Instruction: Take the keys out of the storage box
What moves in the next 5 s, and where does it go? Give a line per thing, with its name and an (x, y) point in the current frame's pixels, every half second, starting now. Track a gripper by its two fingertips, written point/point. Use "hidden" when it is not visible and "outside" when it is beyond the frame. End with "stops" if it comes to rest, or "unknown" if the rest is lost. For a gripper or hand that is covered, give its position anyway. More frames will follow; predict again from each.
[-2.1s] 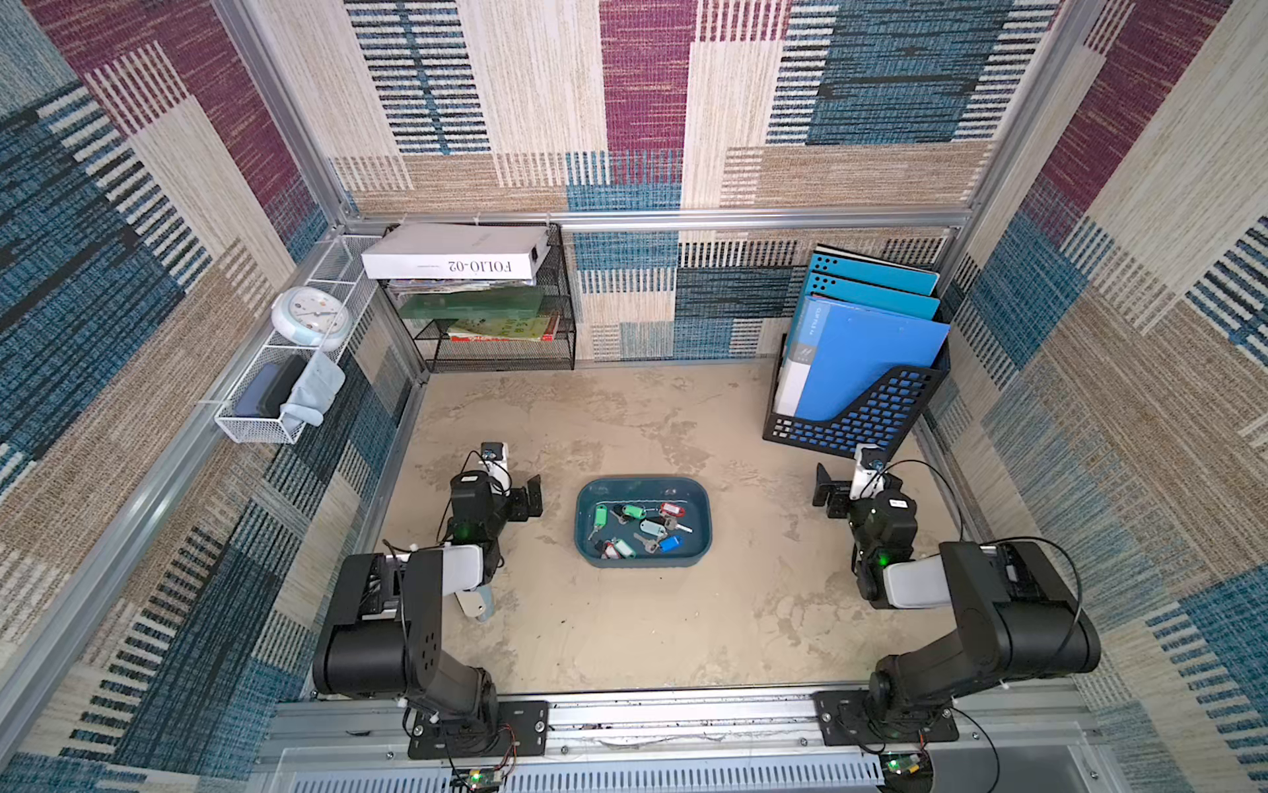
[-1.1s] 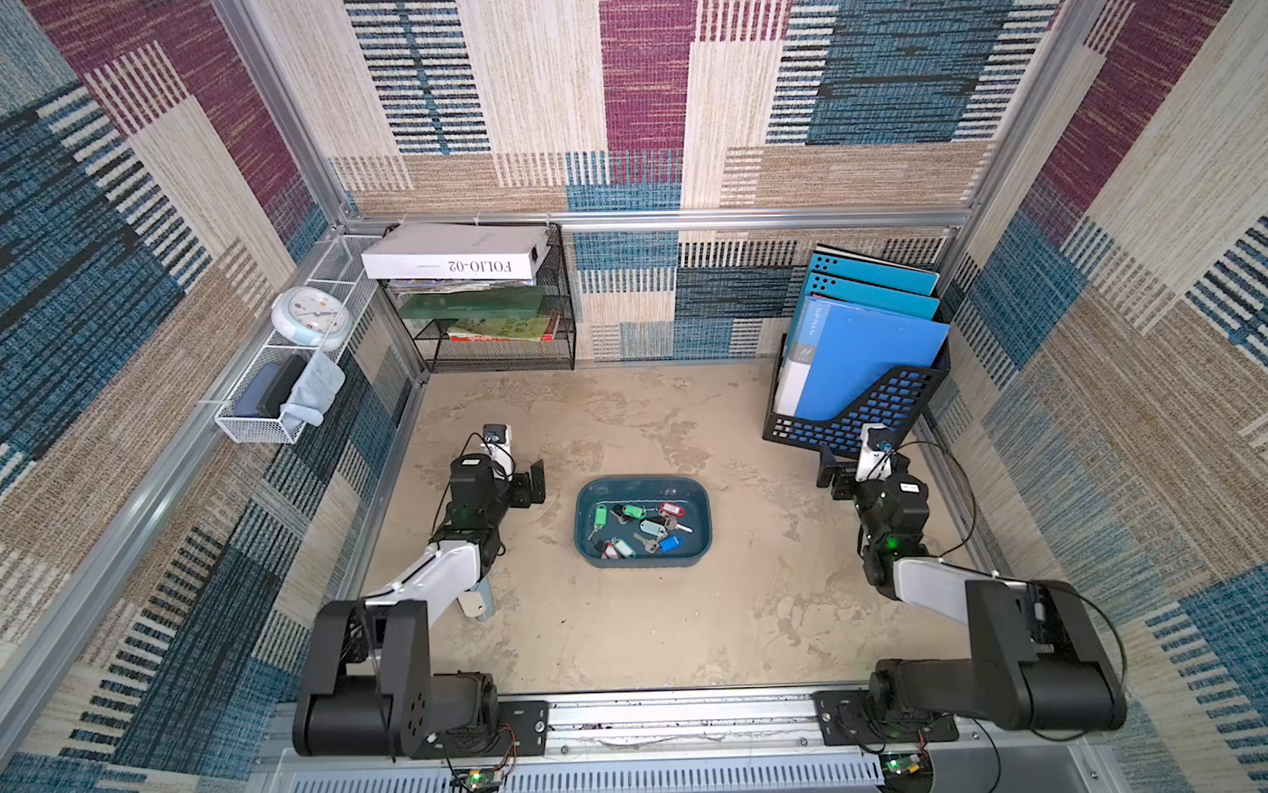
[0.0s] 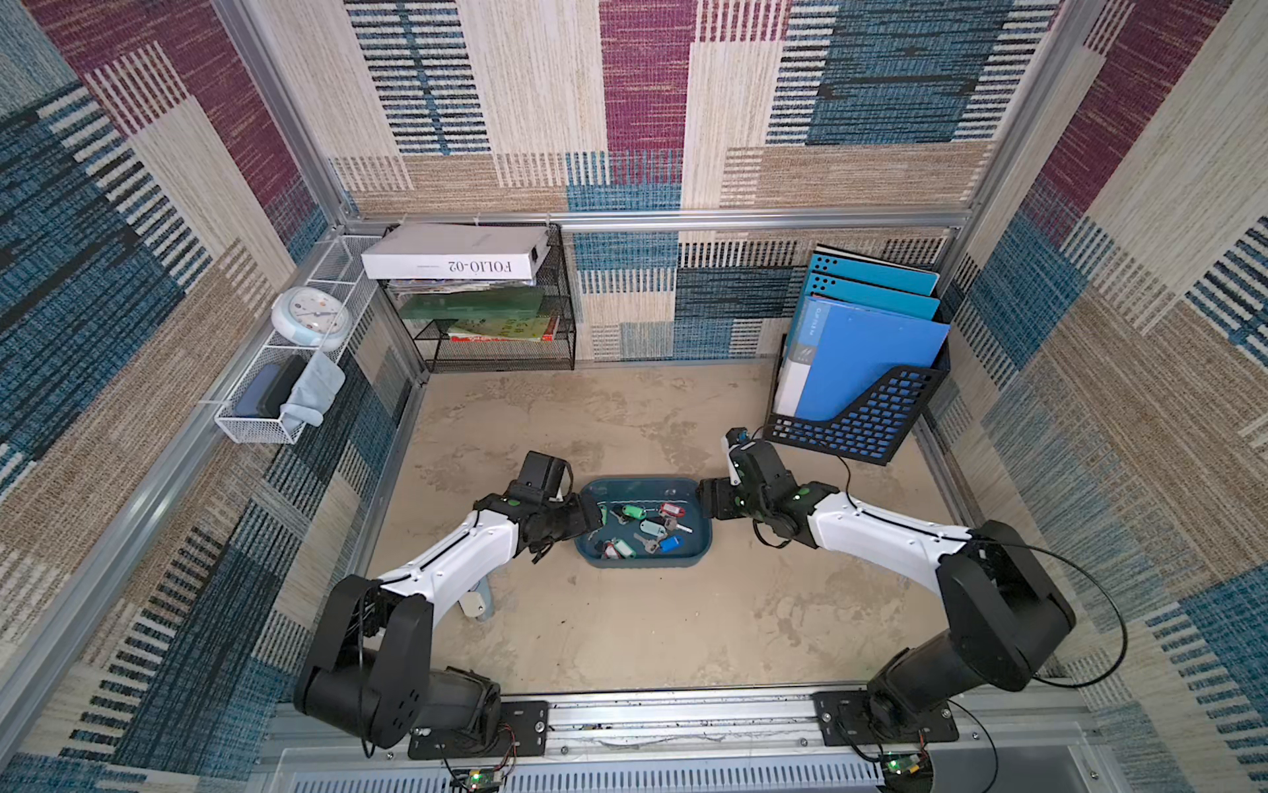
teal storage box: (642, 521) (650, 509) (658, 474) stops
key with green tag: (632, 511) (638, 502) (648, 466) hidden hidden hidden hidden hidden (648, 472) (673, 548) hidden
key with red tag: (672, 510) (676, 500) (682, 466) hidden hidden hidden hidden hidden hidden (685, 458) (685, 458)
key with black and white tag: (652, 527) (658, 518) (666, 482) (670, 476) (672, 478) (672, 478) (672, 478) (672, 478) hidden (672, 478) (672, 478)
key with black tag: (636, 541) (644, 532) (652, 494) stops
key with green labelled tag: (598, 519) (608, 510) hidden hidden (622, 470) stops
key with blue tag: (668, 543) (676, 534) (681, 498) (684, 491) (685, 492) (685, 492) (685, 492) (685, 492) hidden (685, 492) (685, 492)
robot's left gripper: (558, 532)/(601, 515) (594, 514)/(613, 505) (603, 468)/(641, 452) (581, 486)/(622, 470) (542, 489)/(585, 471) (539, 495)/(582, 479) stops
robot's right gripper: (696, 493)/(736, 489) (688, 495)/(705, 494) (689, 448)/(711, 447) (697, 447)/(727, 443) (638, 460)/(656, 453) (644, 464)/(658, 460) (650, 457)/(665, 453) (656, 455)/(657, 454) (657, 450)/(658, 449) (683, 555)/(683, 554) (706, 548)/(707, 547)

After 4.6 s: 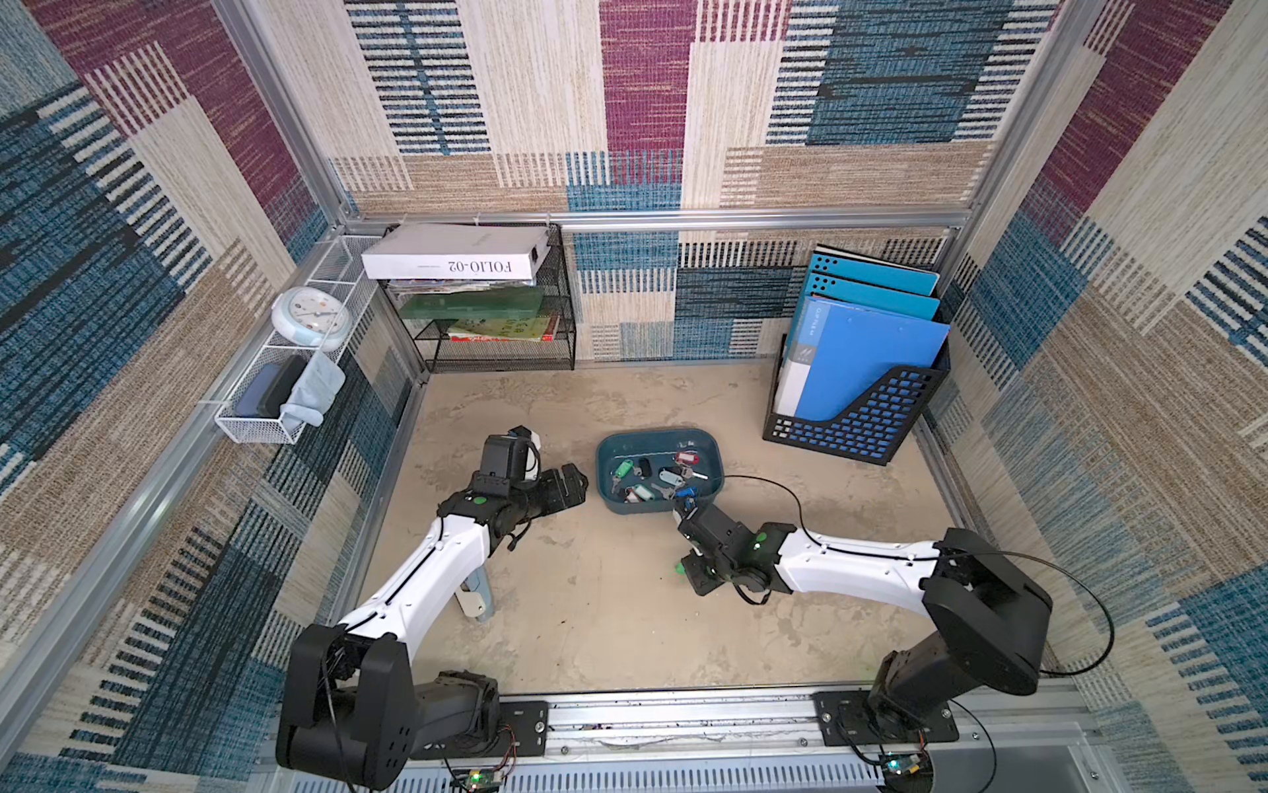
key with green tag: (680, 567) hidden (699, 549) stops
key with red tag: (685, 458) (685, 458) (685, 458) (685, 458) hidden hidden hidden (668, 553) hidden hidden (656, 551)
robot's left gripper: (544, 498)/(587, 482) (550, 499)/(591, 483) (592, 463)/(637, 456) (671, 451)/(697, 450) (673, 459)/(686, 459) (676, 456)/(678, 456) (654, 468)/(655, 468) (657, 555)/(658, 556) (654, 558)/(655, 558) (630, 547)/(662, 548) (569, 508)/(619, 500)
robot's right gripper: (695, 562)/(695, 561) (705, 546)/(706, 545) (704, 514)/(745, 504) (770, 478)/(821, 483) (775, 483)/(826, 488) (775, 482)/(825, 487) (762, 481)/(811, 483) (750, 481)/(799, 483) (748, 484)/(798, 486) (747, 487)/(796, 488) (675, 459)/(720, 451)

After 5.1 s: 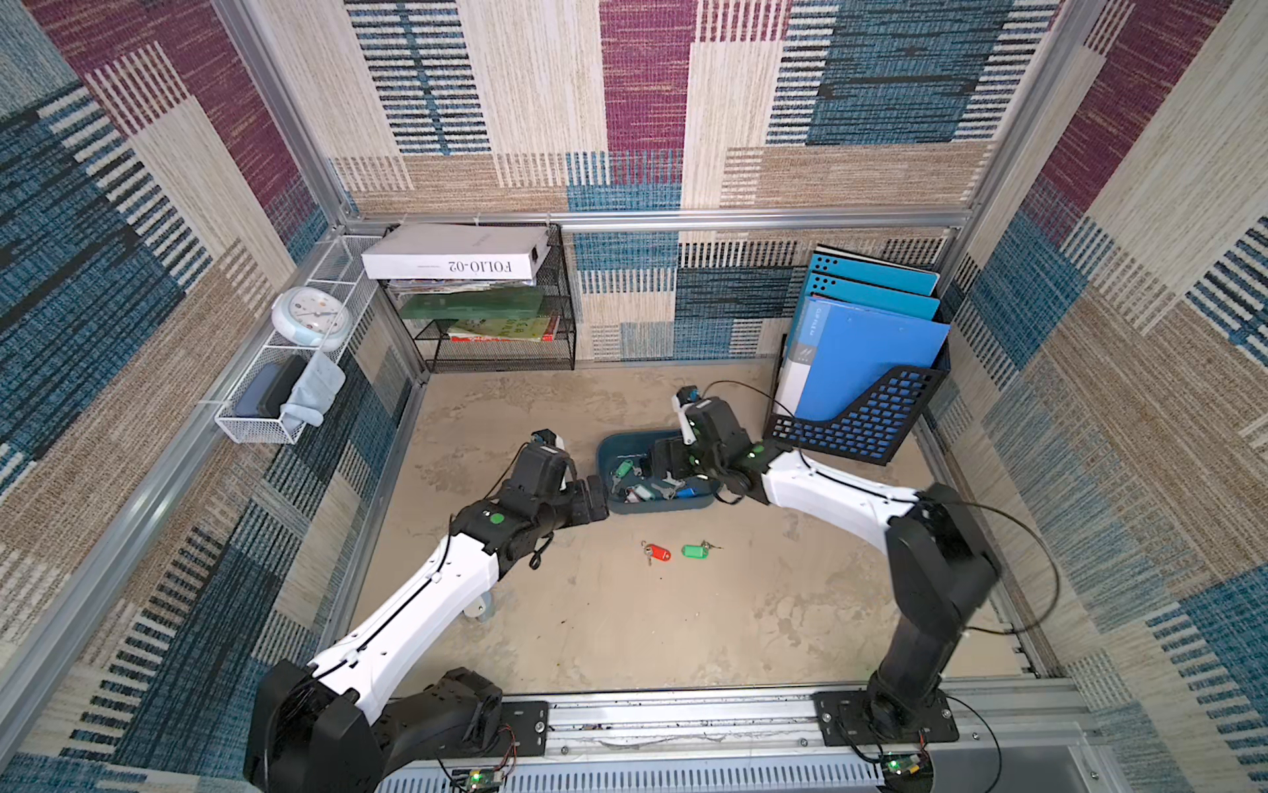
key with green labelled tag: (622, 470) (624, 473) (626, 476) (628, 480) (633, 486) (638, 491) (635, 487) (630, 483) stops
robot's left gripper: (558, 502)/(607, 491) (547, 501)/(592, 489) (548, 498)/(593, 485) (570, 494)/(609, 476) (595, 484)/(608, 478) (612, 486)/(615, 486) (603, 473)/(606, 472) stops
robot's right gripper: (650, 453)/(693, 443) (628, 469)/(664, 459) (634, 471)/(643, 468) (651, 480)/(652, 480) (647, 487)/(690, 470) (655, 494)/(698, 479) (647, 482)/(680, 474) (660, 475)/(691, 469) (667, 471)/(670, 471) (671, 465)/(672, 465) (644, 484)/(673, 475)

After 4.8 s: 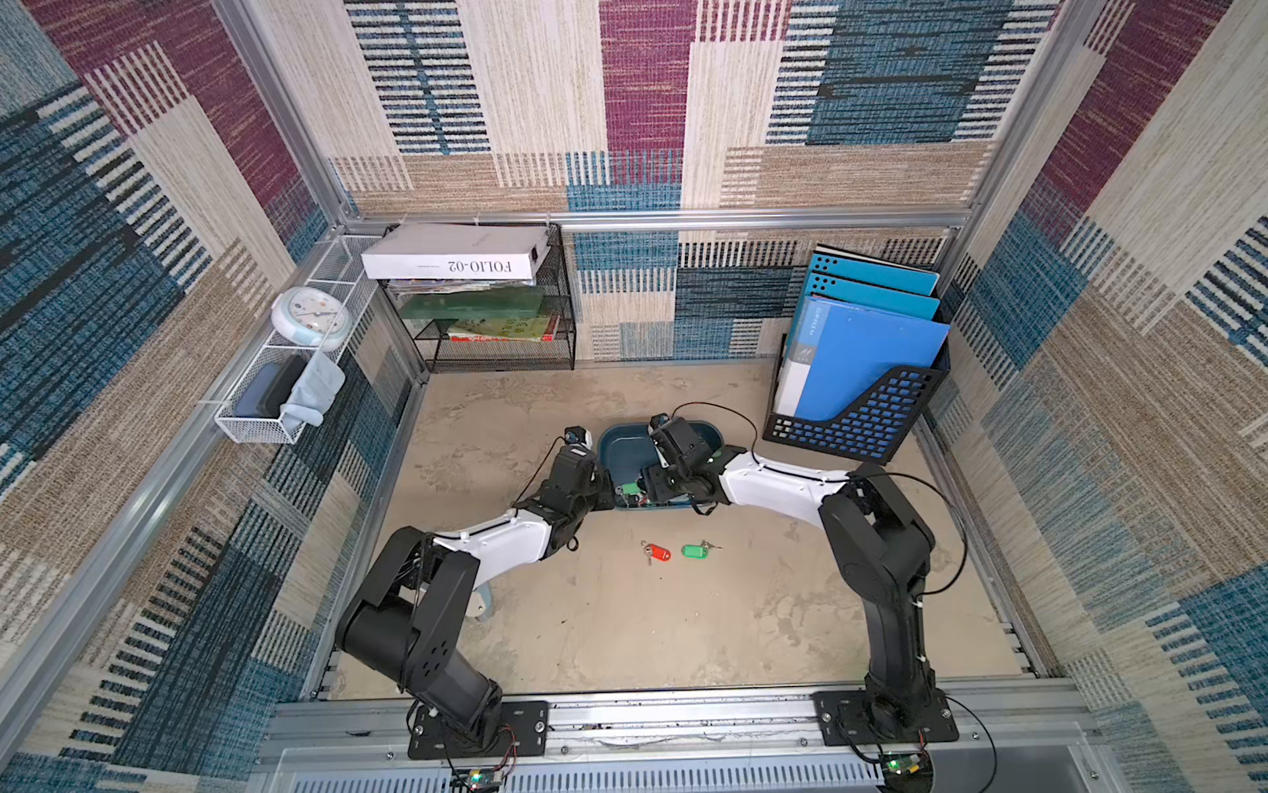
key with black and white tag: hidden hidden hidden hidden hidden (670, 486) hidden hidden hidden hidden (622, 571)
key with blue tag: hidden hidden (684, 498) hidden (660, 488) (684, 504) hidden hidden (684, 506) hidden (682, 492)
robot's right gripper: (647, 481)/(676, 471) (654, 478)/(665, 475) (666, 465)/(667, 465) (664, 455)/(666, 455) (659, 447)/(661, 447) (660, 452)/(683, 446) (663, 507)/(691, 498) (672, 490)/(673, 490) (675, 474)/(676, 474) (679, 471)/(680, 471) (624, 560)/(625, 559)

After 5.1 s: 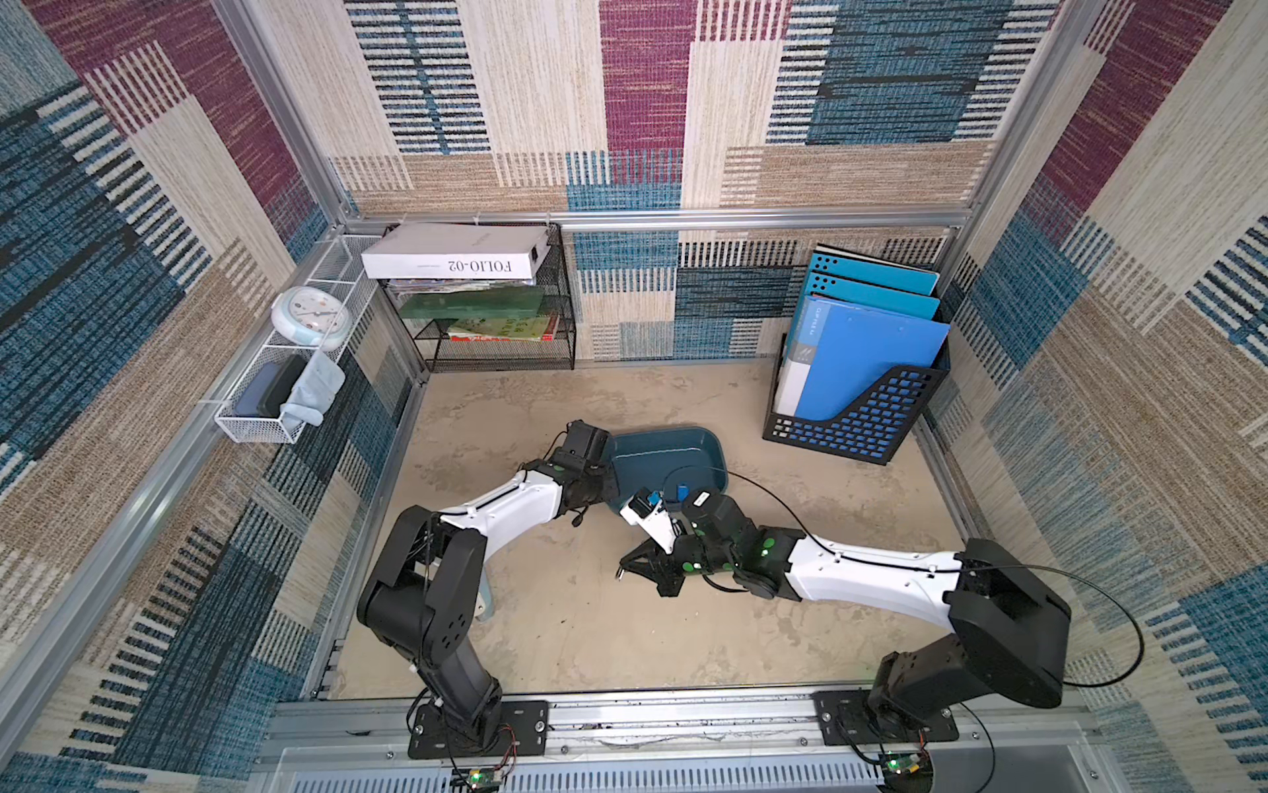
robot's left gripper: (602, 486)/(606, 485) (593, 494)/(605, 491) (579, 494)/(612, 484) (574, 492)/(608, 481) (577, 493)/(610, 483) (588, 486)/(623, 482) (618, 471)/(650, 471) (639, 482)/(667, 482) (643, 480)/(672, 480) (660, 486)/(673, 487) (665, 479)/(666, 479)
robot's right gripper: (621, 564)/(622, 563) (614, 549)/(615, 548) (616, 551)/(617, 550) (604, 567)/(611, 559) (662, 481)/(698, 467) (704, 460)/(730, 458) (715, 468)/(718, 468) (719, 441)/(721, 441) (709, 441)/(712, 441) stops

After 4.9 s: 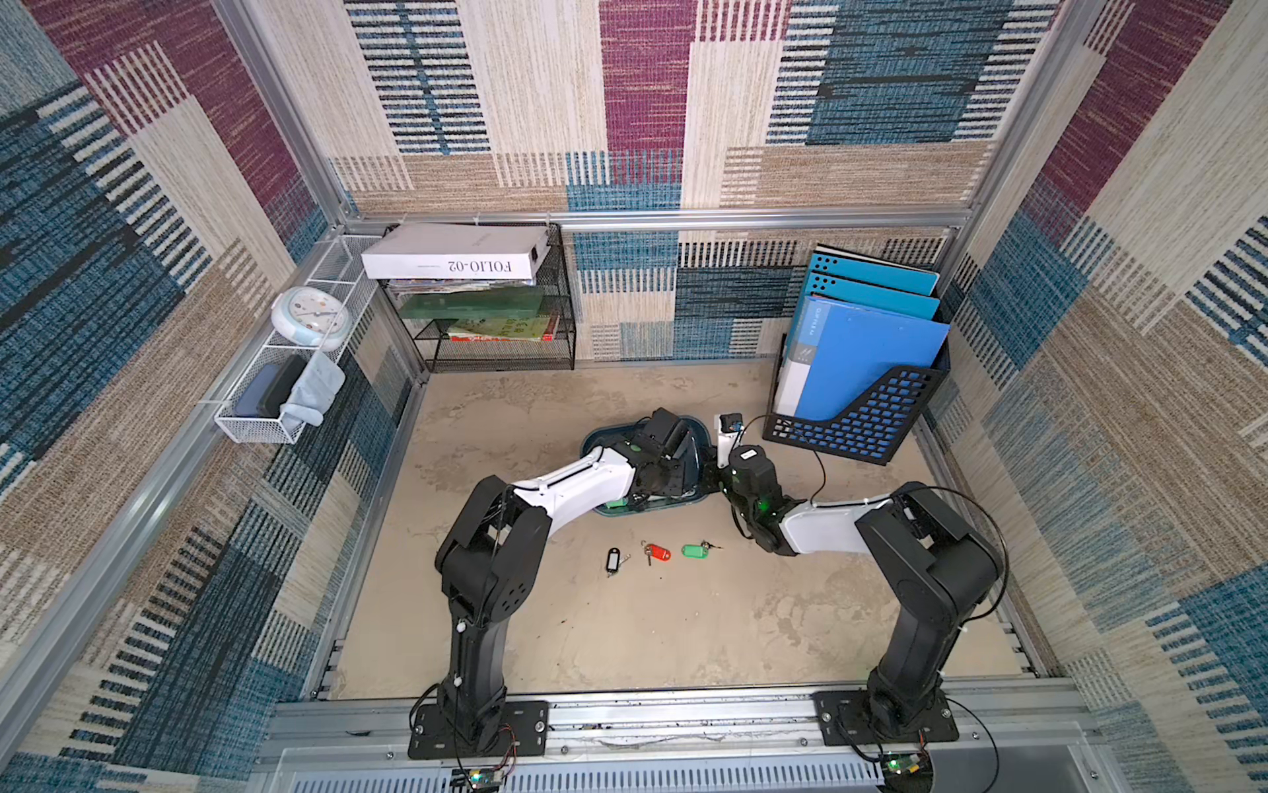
robot's left gripper: (665, 481)/(667, 481) (650, 485)/(679, 487) (655, 499)/(673, 500) (660, 485)/(661, 485) (652, 474)/(653, 474) (612, 560)/(614, 560) (601, 628)/(603, 628) (611, 624)/(613, 625) (589, 598)/(628, 600) (577, 457)/(607, 446) (599, 449)/(606, 446)
robot's right gripper: (703, 447)/(705, 446) (705, 456)/(708, 455) (708, 454)/(710, 454) (703, 450)/(706, 449) (707, 449)/(710, 449) (713, 450)/(718, 450) (711, 446)/(721, 446) (711, 454)/(724, 454) (711, 449)/(733, 449) (653, 465)/(683, 457) (656, 482)/(688, 473)

